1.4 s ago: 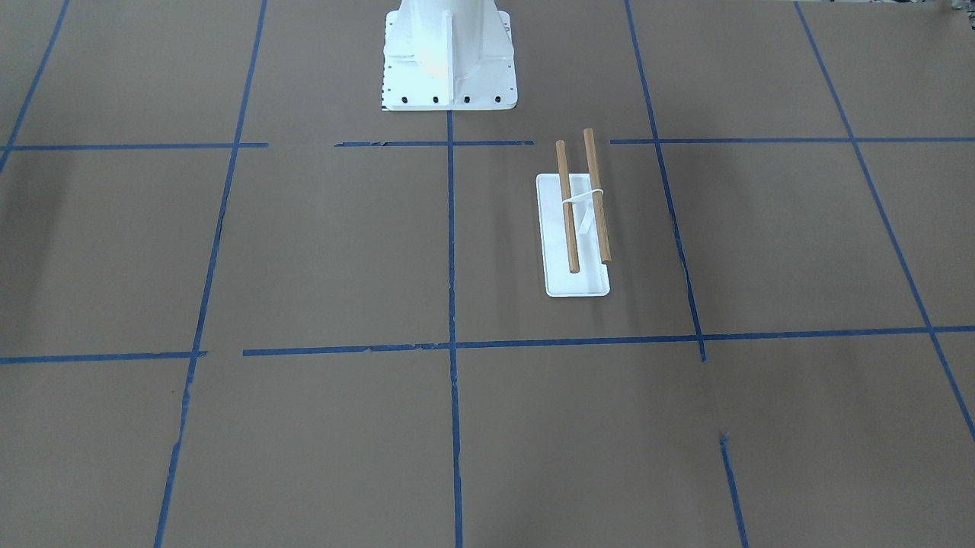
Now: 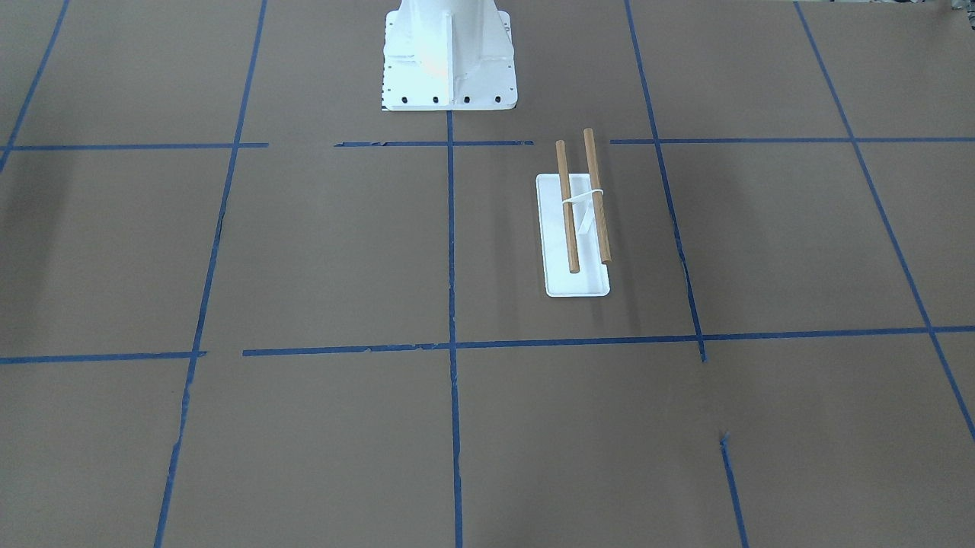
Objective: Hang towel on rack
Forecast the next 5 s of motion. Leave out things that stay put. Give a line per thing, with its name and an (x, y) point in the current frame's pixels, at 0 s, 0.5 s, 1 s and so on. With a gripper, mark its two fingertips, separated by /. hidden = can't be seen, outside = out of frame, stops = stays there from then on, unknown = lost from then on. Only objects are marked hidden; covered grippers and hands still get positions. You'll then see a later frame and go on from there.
purple towel: hidden hidden hidden hidden hidden hidden hidden hidden (22, 347) (132, 327) (242, 307)
robot's left gripper: outside outside outside outside outside outside outside outside (953, 276)/(883, 252) (751, 262)/(691, 242) (616, 227)/(561, 218)
robot's right gripper: outside outside outside outside outside outside outside outside outside (103, 310)/(100, 312) (245, 277)/(243, 279)

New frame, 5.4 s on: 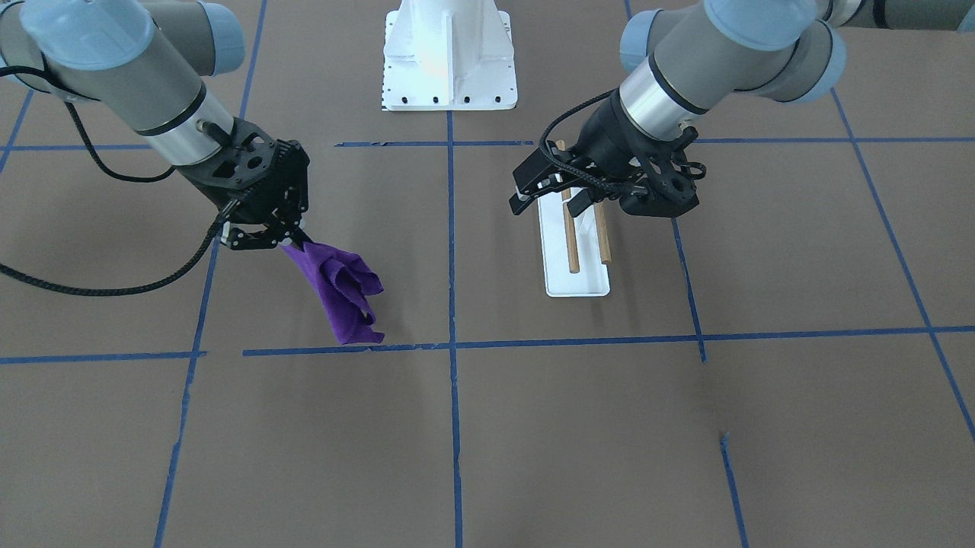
purple towel: (341, 289) (387, 259) (431, 230) (435, 228) (439, 226) (440, 227) (440, 229) (438, 230) (442, 233) (469, 240) (495, 248)
robot's left gripper: (548, 212)/(496, 212) (519, 224)/(470, 235) (511, 229)/(464, 242) (502, 226)/(455, 238) (490, 228)/(462, 235) (489, 228)/(464, 234) (485, 225)/(463, 230) (482, 224)/(466, 228) (474, 226)/(474, 226) (475, 225)/(475, 225) (491, 217)/(490, 218)
robot's right gripper: (340, 232)/(338, 234) (400, 198)/(398, 200) (412, 175)/(410, 177) (423, 166)/(422, 168) (422, 171)/(420, 173) (418, 179)/(416, 181) (417, 181)/(416, 183) (417, 182)/(415, 184) (416, 183)/(415, 185) (419, 179)/(408, 191) (413, 167)/(372, 208)

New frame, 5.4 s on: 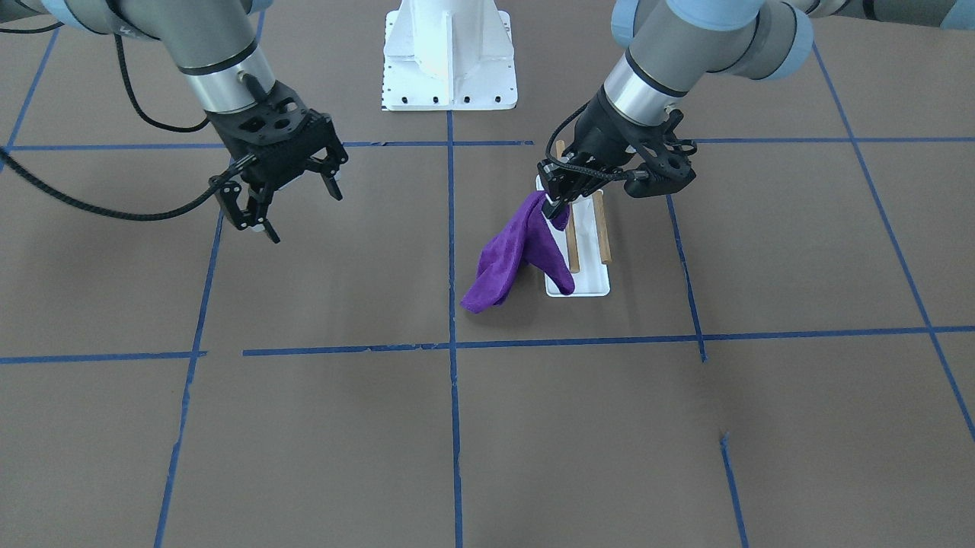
purple towel: (519, 254) (549, 256) (565, 252) stops
robot's left gripper: (545, 216)/(545, 216) (612, 223)/(611, 223) (659, 235)/(658, 235) (671, 239)/(670, 239) (686, 240)/(672, 239) (762, 244)/(705, 237) (921, 236)/(856, 227) outside/(931, 216) outside/(971, 186) outside outside
robot's right gripper: (334, 200)/(279, 239) (222, 241)/(156, 277) (156, 255)/(85, 293) (130, 262)/(57, 301) (57, 274)/outside outside outside outside stops

